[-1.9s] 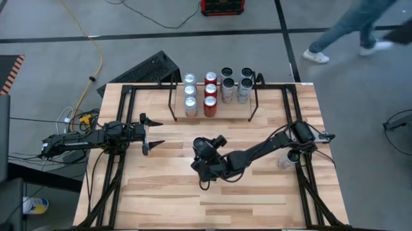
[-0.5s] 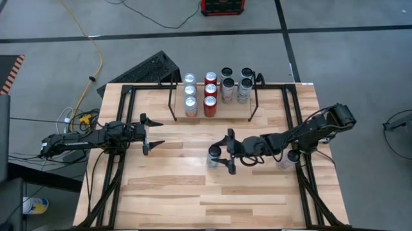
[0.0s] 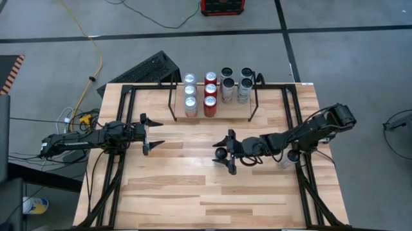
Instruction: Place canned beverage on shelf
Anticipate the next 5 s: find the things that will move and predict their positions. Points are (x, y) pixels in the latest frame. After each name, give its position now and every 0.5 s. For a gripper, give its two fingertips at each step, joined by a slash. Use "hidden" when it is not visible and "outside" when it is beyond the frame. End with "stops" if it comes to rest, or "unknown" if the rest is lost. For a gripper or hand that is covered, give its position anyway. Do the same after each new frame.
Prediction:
white can with black lid: (288, 159) (288, 159) (288, 159) (288, 159) (288, 159) (288, 158) (283, 157) (273, 150) (264, 140) (258, 131) (257, 131)
robot's right gripper: (212, 160)/(213, 146) (210, 158)/(211, 144) (235, 174)/(241, 167) (280, 194)/(287, 192) (297, 174)/(298, 174) (299, 167)/(299, 167) (288, 162)/(288, 162) (277, 156)/(277, 156) (265, 147)/(265, 147) (261, 136)/(261, 136) (263, 149)/(263, 149)

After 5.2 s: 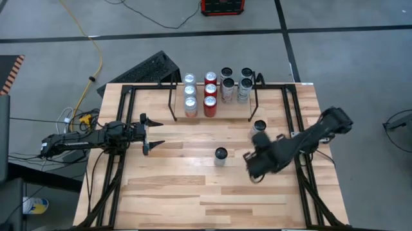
robot's right gripper: (260, 147)/(260, 147) (267, 120)/(270, 120) (258, 120)/(270, 118) (253, 120)/(268, 118) (252, 120)/(268, 118) (249, 126)/(265, 122) (254, 125)/(270, 122) (255, 124)/(271, 122) (255, 125)/(271, 124) (251, 124)/(266, 123) (248, 126)/(264, 124)

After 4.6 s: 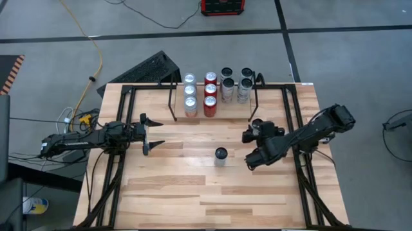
white can with black lid: (256, 130) (251, 127) (246, 125) (242, 122) (237, 118) (233, 114) (230, 110) (229, 107) stops
robot's right gripper: (249, 124)/(264, 122) (249, 126)/(263, 124) (247, 127)/(258, 125) (236, 119)/(247, 113) (234, 114)/(242, 106) (228, 115)/(234, 107) (227, 108)/(233, 100) (225, 105)/(232, 98) stops

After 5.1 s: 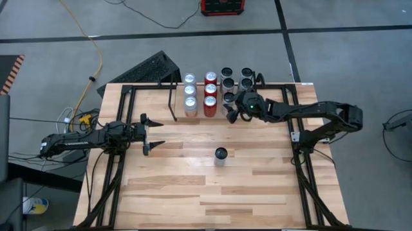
robot's right gripper: (223, 105)/(231, 95) (222, 100)/(231, 90) (219, 101)/(228, 90) (219, 152)/(224, 138) (213, 157)/(218, 143) (215, 157)/(222, 144) (214, 159)/(221, 147) (216, 162)/(221, 149) (219, 163)/(222, 149) (217, 159)/(226, 149) (217, 161)/(225, 151)

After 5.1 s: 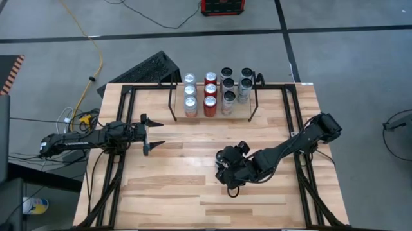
robot's right gripper: (216, 162)/(225, 152) (216, 161)/(224, 150) (218, 166)/(223, 153) (217, 157)/(225, 146) (221, 155)/(233, 149) (221, 152)/(231, 145) (218, 147)/(228, 139) (216, 150)/(229, 141) (214, 155)/(227, 147) (214, 159)/(227, 151) (212, 161)/(226, 153)

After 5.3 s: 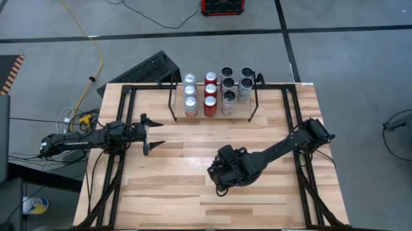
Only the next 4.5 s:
robot's right gripper: (213, 160)/(225, 153) (217, 159)/(226, 151) (223, 161)/(227, 149) (222, 162)/(222, 150) (224, 168)/(222, 155) (223, 167)/(220, 154) (224, 167)/(221, 153) (224, 166)/(221, 151) (218, 159)/(220, 143) (220, 162)/(226, 147)

